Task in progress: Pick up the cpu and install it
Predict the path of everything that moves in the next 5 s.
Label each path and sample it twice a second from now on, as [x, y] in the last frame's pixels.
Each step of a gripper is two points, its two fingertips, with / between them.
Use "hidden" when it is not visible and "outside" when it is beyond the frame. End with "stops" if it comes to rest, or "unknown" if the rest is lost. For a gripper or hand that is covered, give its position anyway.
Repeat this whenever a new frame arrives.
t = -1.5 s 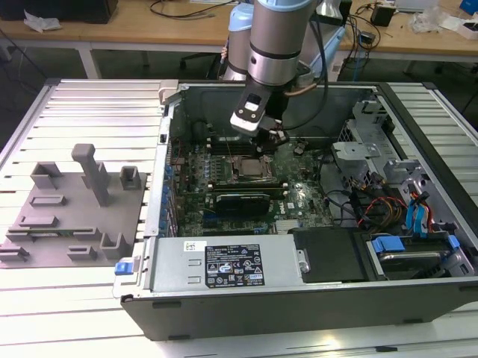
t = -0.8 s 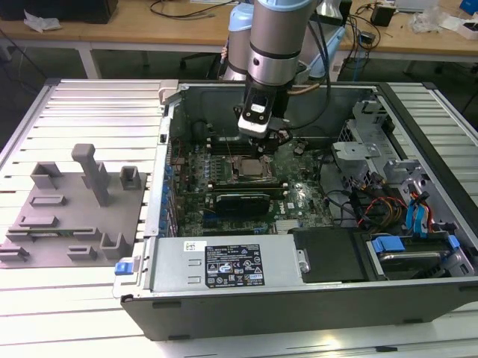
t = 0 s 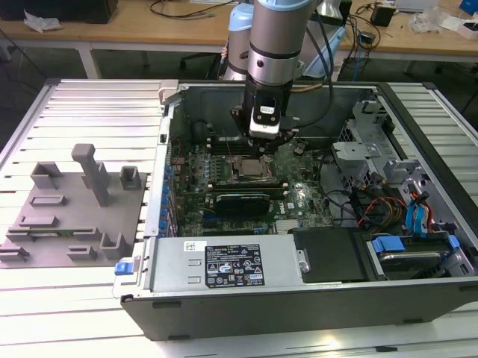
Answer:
gripper: [257, 157]/[257, 157] [257, 157]/[257, 157] [257, 157]/[257, 157] [257, 158]/[257, 158] [257, 158]/[257, 158] [258, 158]/[257, 158] [258, 159]/[258, 159] [253, 161]/[252, 161] [247, 165]/[247, 165] [240, 168]/[240, 168] [239, 169]/[238, 169]

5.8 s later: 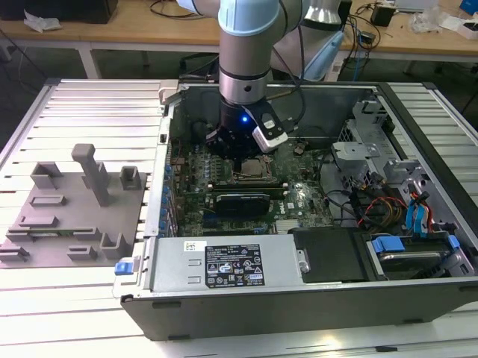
gripper: [238, 170]/[237, 170] [237, 171]/[237, 171] [237, 171]/[237, 171] [237, 172]/[237, 172] [238, 171]/[237, 171] [238, 169]/[237, 169] [238, 165]/[238, 165] [238, 164]/[238, 164] [247, 164]/[246, 164] [253, 164]/[253, 164] [254, 164]/[254, 164]

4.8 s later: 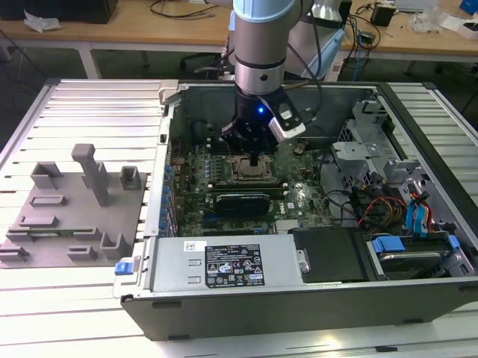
gripper: [254, 164]/[254, 164] [254, 164]/[254, 164] [254, 162]/[254, 162] [254, 161]/[254, 161] [254, 161]/[254, 161] [254, 160]/[254, 160] [255, 154]/[255, 154] [256, 149]/[256, 149] [256, 146]/[256, 146] [256, 146]/[256, 146] [250, 146]/[250, 146]

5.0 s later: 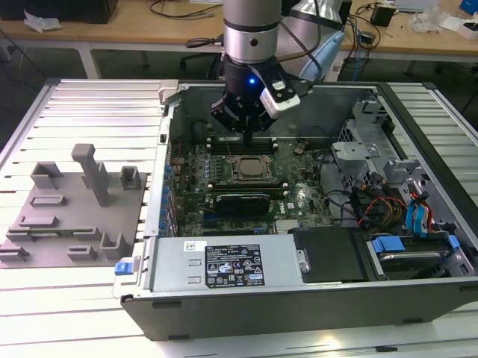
gripper: [250, 146]/[250, 146] [236, 147]/[236, 147] [230, 147]/[230, 147] [229, 147]/[228, 147] [226, 143]/[226, 143] [225, 141]/[225, 141] [222, 141]/[221, 141] [220, 141]/[220, 141] [220, 138]/[219, 138] stops

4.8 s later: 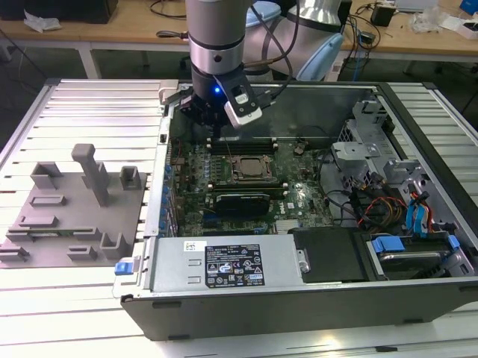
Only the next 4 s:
thin metal socket lever: [228, 145] [228, 145] [229, 144] [231, 144] [238, 146] [244, 148] stops
gripper: [218, 136]/[217, 136] [218, 135]/[217, 135] [218, 134]/[218, 134] [226, 134]/[226, 134] [236, 135]/[235, 135] [241, 135]/[241, 135] [241, 138]/[241, 138] [242, 140]/[241, 140] [243, 144]/[243, 144]

